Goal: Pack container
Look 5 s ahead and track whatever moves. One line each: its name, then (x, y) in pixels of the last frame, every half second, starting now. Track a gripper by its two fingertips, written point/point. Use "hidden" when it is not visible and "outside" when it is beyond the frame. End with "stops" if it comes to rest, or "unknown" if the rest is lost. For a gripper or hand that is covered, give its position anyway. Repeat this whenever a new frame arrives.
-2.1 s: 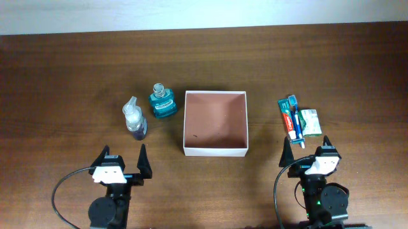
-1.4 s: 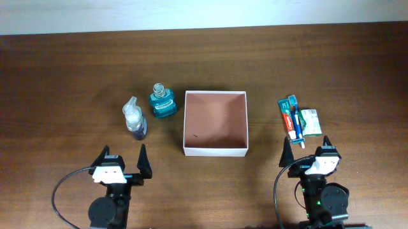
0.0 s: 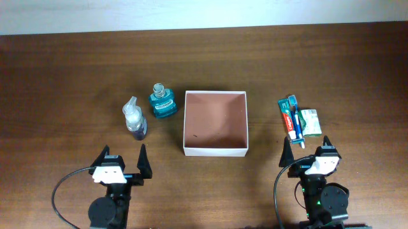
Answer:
robot's right gripper: (287, 138)/(320, 138) (287, 138)/(320, 138) (287, 138)/(320, 138) (287, 138)/(320, 138) (287, 138)/(320, 138) (284, 139)/(316, 138) (299, 128)/(337, 131) (295, 115)/(332, 118) (283, 123)/(305, 124) (275, 125)/(294, 123) (279, 122)/(295, 120)

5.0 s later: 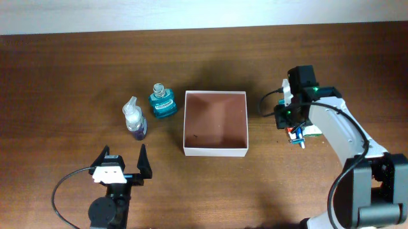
Colgate toothpaste tube: (287, 119) (287, 119) (287, 119) (286, 120) (285, 122) (270, 108) (251, 96) (234, 108) (234, 116) (234, 118) (234, 122)
robot's right gripper: (279, 122)/(295, 120) (281, 124)/(291, 123) (281, 125)/(292, 124) (280, 127)/(289, 125) (285, 130)/(286, 130) (281, 101)/(281, 101) (242, 106)/(243, 106) (236, 118)/(237, 118) (233, 120)/(233, 120) (234, 124)/(234, 124) (232, 125)/(238, 125)

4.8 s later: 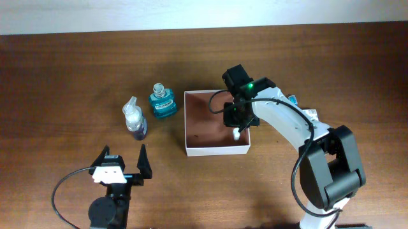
robot's right gripper: (233, 124)/(236, 124) (232, 127)/(240, 127) (237, 97)/(248, 95) (277, 96)/(297, 94) (283, 110)/(295, 108) (287, 129)/(297, 128) (284, 123)/(294, 122) (283, 126)/(293, 125) (283, 131)/(293, 130) (285, 130)/(296, 129) (285, 121)/(295, 120)

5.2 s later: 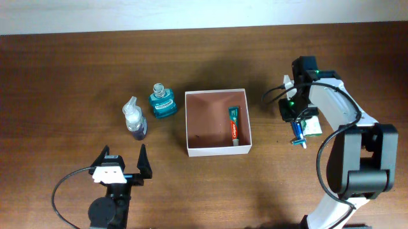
blue disposable razor: (295, 128) (295, 128) (295, 128) (295, 128) (295, 128) (295, 128) (291, 127) (291, 126) (292, 127) (291, 124) (283, 114)
robot's right gripper: (286, 119)/(294, 118) (287, 123)/(295, 122) (291, 127)/(299, 126) (289, 128)/(297, 128) (289, 130)/(297, 130) (288, 130)/(296, 130) (283, 131)/(291, 130) (282, 130)/(290, 130) (287, 131)/(290, 131) (289, 134)/(289, 134) (283, 113)/(283, 113)

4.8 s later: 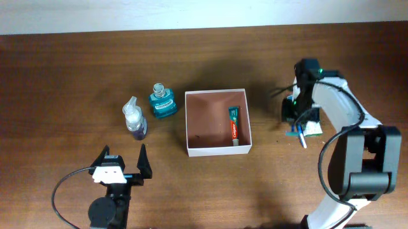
blue disposable razor: (292, 119) (270, 106) (244, 104) (231, 110) (232, 117) (231, 120) (231, 122) (230, 122) (227, 124) stops
robot's right gripper: (290, 121)/(290, 121) (264, 111)/(264, 111) (239, 107)/(239, 107) (230, 113)/(230, 113) (230, 117)/(230, 117) (231, 127)/(232, 127) (228, 123)/(228, 123) (227, 123)/(227, 123) (226, 123)/(228, 123) (240, 107)/(244, 107) (288, 107)/(294, 108)

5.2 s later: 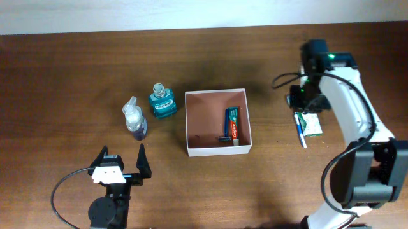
robot's right gripper: (299, 111)/(306, 112) (293, 123)/(300, 123) (293, 121)/(300, 120) (294, 124)/(301, 124) (292, 127)/(299, 126) (295, 128)/(296, 128) (295, 123)/(295, 123) (288, 99)/(290, 99) (283, 119)/(293, 120) (285, 121)/(293, 121) (291, 125)/(291, 125)

